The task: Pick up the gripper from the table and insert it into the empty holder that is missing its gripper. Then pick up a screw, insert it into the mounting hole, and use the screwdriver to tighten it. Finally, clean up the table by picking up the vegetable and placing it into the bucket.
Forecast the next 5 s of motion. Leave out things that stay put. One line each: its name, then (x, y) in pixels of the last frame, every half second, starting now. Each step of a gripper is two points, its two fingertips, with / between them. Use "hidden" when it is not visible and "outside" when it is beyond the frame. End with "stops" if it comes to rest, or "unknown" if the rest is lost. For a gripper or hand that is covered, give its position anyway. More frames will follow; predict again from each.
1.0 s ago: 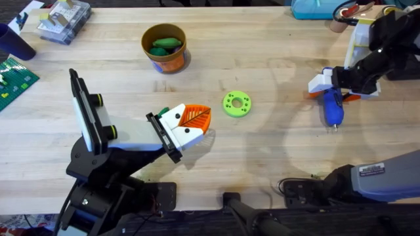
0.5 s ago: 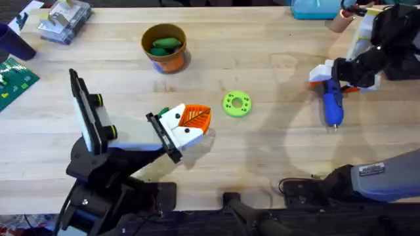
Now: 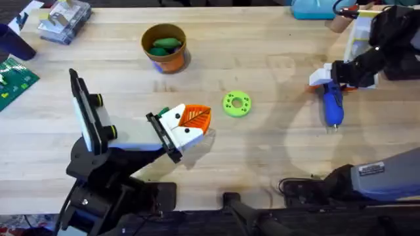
blue electric screwdriver: (331, 97) (332, 96) (357, 64) (338, 42) (275, 24) (217, 11) (169, 28) (161, 43) (162, 45) stops
robot's right gripper: (314, 87)/(340, 90) (329, 88)/(329, 88) (348, 62)/(348, 62) (358, 16)/(358, 16) outside outside (147, 5)/(147, 5) (144, 32)/(144, 32) (146, 36)/(146, 36) (146, 39)/(146, 39) (147, 41)/(147, 41)

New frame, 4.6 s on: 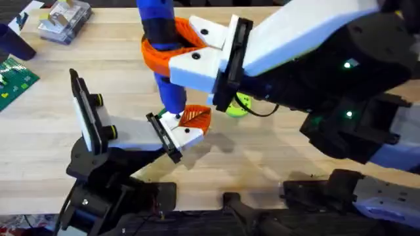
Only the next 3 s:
blue electric screwdriver: (163, 47) (162, 47) (161, 46) (160, 44) (163, 34) (225, 39) (275, 63)
robot's right gripper: (147, 40)/(147, 40) (147, 41)/(147, 41) (147, 42)/(147, 42) (142, 40)/(142, 40) (141, 15)/(141, 15) (219, 9)/(219, 9) (271, 63)/(271, 63)

